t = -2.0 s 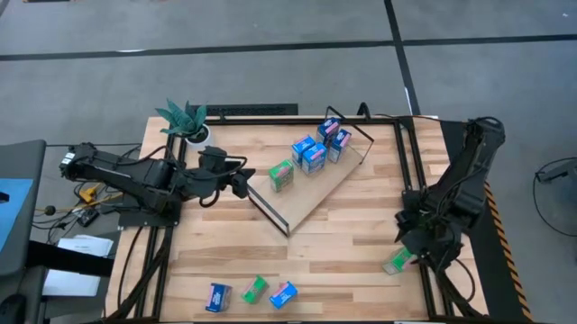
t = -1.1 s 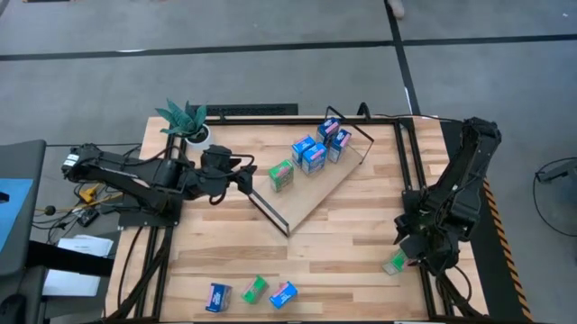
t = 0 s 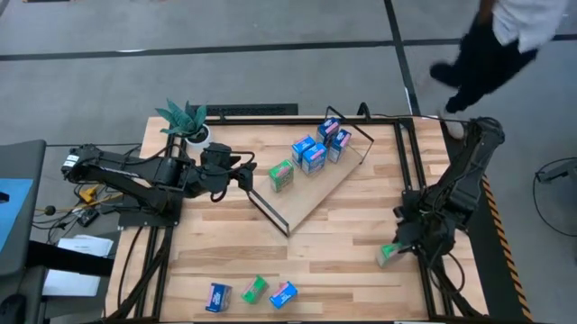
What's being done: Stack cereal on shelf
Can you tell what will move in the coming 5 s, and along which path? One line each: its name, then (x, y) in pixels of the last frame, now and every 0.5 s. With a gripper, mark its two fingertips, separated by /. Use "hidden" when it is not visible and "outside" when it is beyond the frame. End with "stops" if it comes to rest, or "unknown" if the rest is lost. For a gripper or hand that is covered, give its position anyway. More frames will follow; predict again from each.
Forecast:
green cereal box: (392, 254) (391, 253) (375, 232) (344, 204) (324, 192) (312, 191) (299, 189) stops
robot's left gripper: (243, 156)/(257, 162) (243, 156)/(258, 162) (245, 156)/(258, 162) (244, 153)/(256, 158) (231, 143)/(242, 149) (220, 145)/(231, 152) stops
robot's right gripper: (399, 254)/(393, 243) (397, 251)/(393, 244) (386, 232)/(382, 225) (357, 195)/(355, 187) (326, 195)/(323, 188) (304, 195)/(299, 189) (303, 193)/(298, 187) (303, 194)/(298, 188) (303, 193)/(297, 187) (303, 193)/(294, 184) (309, 190)/(301, 179)

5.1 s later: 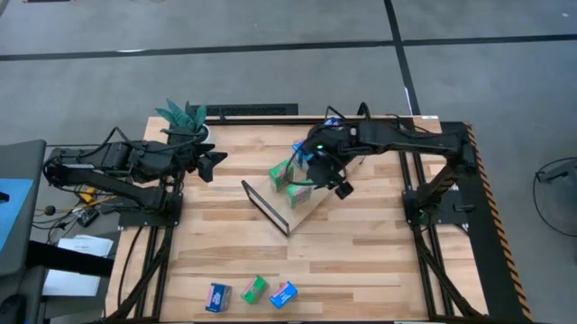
robot's left gripper: (216, 144)/(227, 152) (217, 144)/(227, 151) (219, 144)/(230, 150) (221, 145)/(232, 152) (220, 145)/(232, 152) (220, 145)/(232, 152) (220, 145)/(232, 152) (220, 145)/(232, 152) (233, 162)/(240, 170) (248, 177)/(254, 184) (236, 234)/(240, 242)
robot's right gripper: (314, 189)/(307, 180) (347, 179)/(345, 176) (323, 192)/(323, 191) (311, 197)/(311, 196) (309, 193)/(309, 192) (308, 190)/(307, 189) (309, 195)/(308, 194) (307, 191)/(307, 191) (310, 202)/(309, 199) (319, 232)/(309, 214) (299, 266)/(291, 245)

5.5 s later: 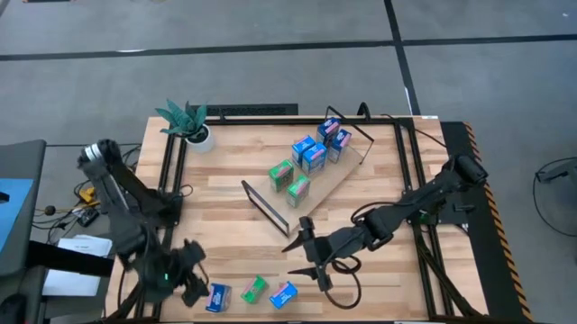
dark blue cereal box: (218, 298) (218, 298) (218, 298) (218, 298) (219, 298) (221, 298) (226, 297) (215, 283) (234, 268) (252, 252) (271, 237)
robot's left gripper: (201, 283)/(210, 295) (201, 302)/(216, 314) (208, 296)/(225, 305) (208, 296)/(225, 305) (209, 299)/(224, 308) (213, 305)/(225, 311) (218, 304)/(226, 309) (205, 290)/(212, 297) (228, 264)/(232, 273) (256, 242)/(258, 251) (262, 232)/(263, 242)
robot's right gripper: (288, 273)/(282, 251) (286, 271)/(281, 249) (286, 270)/(281, 248) (285, 265)/(281, 244) (284, 261)/(280, 240) (283, 260)/(280, 239) (282, 257)/(279, 235) (282, 259)/(277, 238) (280, 252)/(273, 229) (285, 247)/(279, 225) (281, 233)/(277, 210)

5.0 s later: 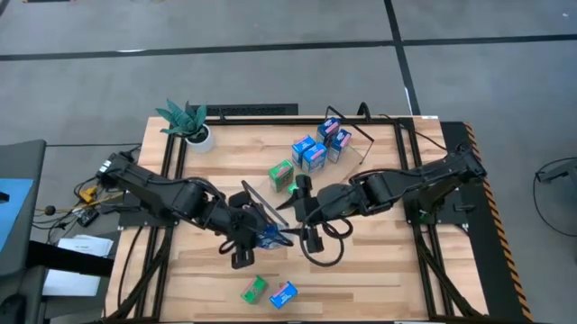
dark blue cereal box: (271, 237) (273, 233) (274, 229) (276, 227) (279, 227) (281, 227) (281, 227) (280, 227) (279, 228) (300, 203) (321, 179)
robot's left gripper: (262, 232)/(263, 242) (262, 223)/(264, 233) (262, 225)/(263, 235) (273, 220)/(273, 230) (273, 221)/(274, 231) (274, 222)/(274, 232) (273, 223)/(273, 233) (273, 223)/(273, 233) (270, 218)/(271, 232) (260, 208)/(262, 224) (260, 199)/(264, 215)
robot's right gripper: (281, 233)/(277, 210) (283, 235)/(279, 213) (284, 233)/(278, 203) (283, 235)/(277, 205) (283, 235)/(278, 210) (282, 233)/(278, 211) (281, 233)/(277, 211) (281, 229)/(278, 215) (280, 228)/(277, 215) (293, 191)/(291, 179) (337, 156)/(336, 145)

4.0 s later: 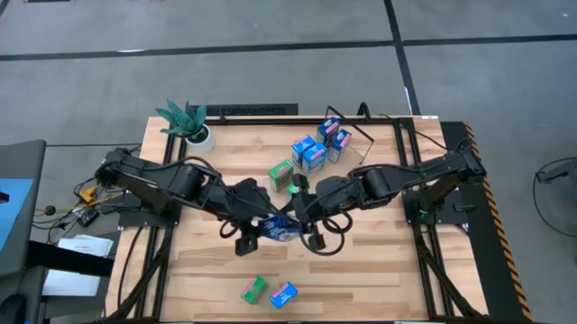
dark blue cereal box: (279, 228) (300, 203) (321, 179) (342, 155) (345, 161) (345, 163) (344, 163) (343, 161) (345, 158) (348, 155) (349, 154)
robot's left gripper: (270, 218)/(271, 232) (260, 208)/(262, 224) (260, 199)/(264, 215) (261, 186)/(267, 202) stops
robot's right gripper: (280, 228)/(277, 215) (293, 191)/(291, 179) (337, 156)/(336, 145) (347, 149)/(347, 140) (351, 156)/(351, 148) (349, 158)/(350, 150) (349, 157)/(350, 149) (349, 161)/(351, 150) (349, 161)/(351, 150) stops

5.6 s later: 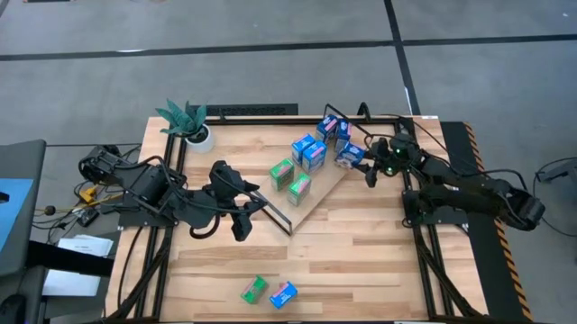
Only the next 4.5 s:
robot's left gripper: (261, 188)/(268, 202) (261, 188)/(268, 202) (261, 189)/(268, 204) (261, 192)/(267, 206) (260, 194)/(266, 208) (260, 196)/(266, 211) (260, 199)/(266, 214) (261, 200)/(266, 215) (255, 193)/(261, 208) (257, 193)/(262, 208)
robot's right gripper: (351, 165)/(355, 155) (353, 165)/(358, 156) (355, 166)/(360, 157) (355, 169)/(360, 159) (347, 173)/(352, 163) (344, 172)/(350, 159) (349, 172)/(356, 159) (357, 173)/(365, 160) (399, 125)/(404, 104) (418, 145)/(424, 126)

